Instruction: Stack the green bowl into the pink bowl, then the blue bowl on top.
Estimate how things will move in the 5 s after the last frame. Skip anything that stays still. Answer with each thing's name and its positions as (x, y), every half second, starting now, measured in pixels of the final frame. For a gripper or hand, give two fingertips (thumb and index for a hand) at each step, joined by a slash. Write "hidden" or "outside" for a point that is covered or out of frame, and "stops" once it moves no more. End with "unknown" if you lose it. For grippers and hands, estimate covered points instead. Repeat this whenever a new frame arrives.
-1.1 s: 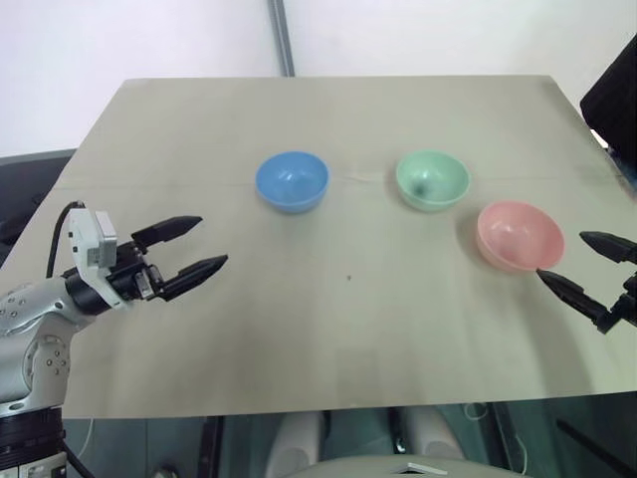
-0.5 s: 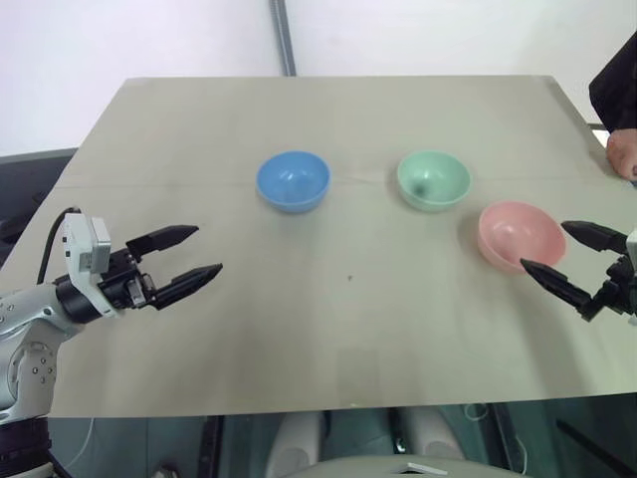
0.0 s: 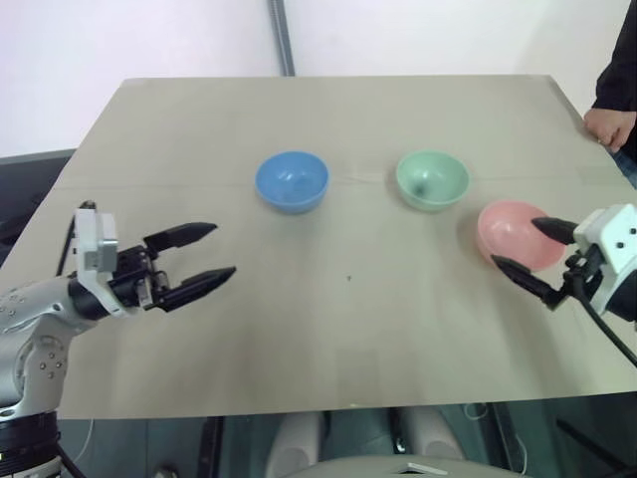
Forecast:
pink bowl: (521, 237) (521, 237) (460, 246) (392, 258) (354, 269) (338, 274) stops
green bowl: (433, 179) (433, 179) (433, 179) (433, 179) (433, 179) (430, 177) (419, 168) (424, 164) (412, 174) (354, 245) (338, 267)
left gripper: (217, 226)/(237, 268) (261, 250)/(265, 311) (247, 263)/(253, 322) (231, 276)/(239, 332) (231, 276)/(240, 332) (242, 260)/(253, 316) (260, 250)/(274, 304) (255, 248)/(272, 301) (250, 241)/(266, 293) (238, 240)/(254, 287) (221, 216)/(246, 259)
right gripper: (530, 220)/(491, 255) (503, 242)/(469, 262) (452, 263)/(427, 278) (393, 281)/(372, 296) (359, 269)/(347, 295) (379, 200)/(367, 239) (422, 186)/(408, 208) (411, 192)/(407, 198) (408, 208)/(405, 215) (368, 267)/(372, 283) (368, 228)/(366, 253)
human hand: (614, 151)/(603, 143) (614, 152)/(602, 143) (616, 154)/(604, 143) (618, 159)/(605, 147) (630, 176)/(615, 162) (625, 165)/(617, 155) (612, 158)/(602, 148) (614, 159)/(605, 149) (615, 158)/(608, 151) (612, 153)/(607, 148) (619, 158)/(614, 152)

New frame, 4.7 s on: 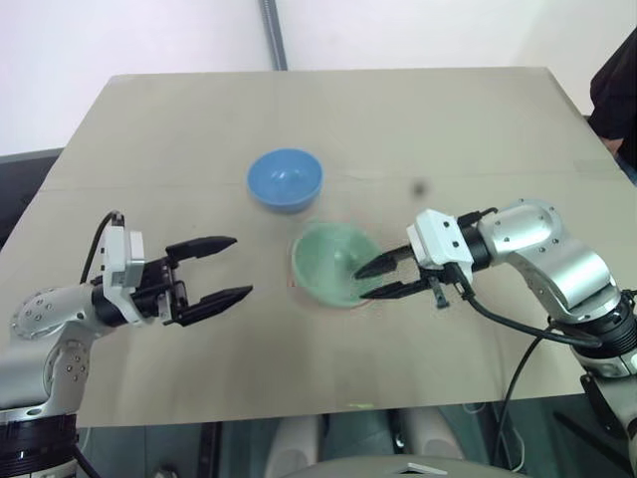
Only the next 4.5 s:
blue bowl: (290, 181) (290, 181) (290, 181) (284, 180) (291, 169) (316, 187) (337, 216) (340, 227) (337, 248) (336, 257)
left gripper: (237, 240)/(253, 287) (211, 199)/(241, 241) (256, 182)/(261, 217) (274, 192)/(271, 208) (284, 197)/(286, 209) (303, 224)/(303, 234) (316, 250)/(311, 259) (309, 245)/(306, 256) (260, 196)/(274, 220) (232, 205)/(253, 230)
right gripper: (353, 276)/(359, 297) (378, 196)/(371, 225) (397, 178)/(384, 207) (414, 178)/(397, 206) (421, 173)/(404, 200) (443, 190)/(427, 219) (479, 220)/(461, 264) (491, 225)/(470, 286) (479, 222)/(456, 275) (479, 216)/(451, 260)

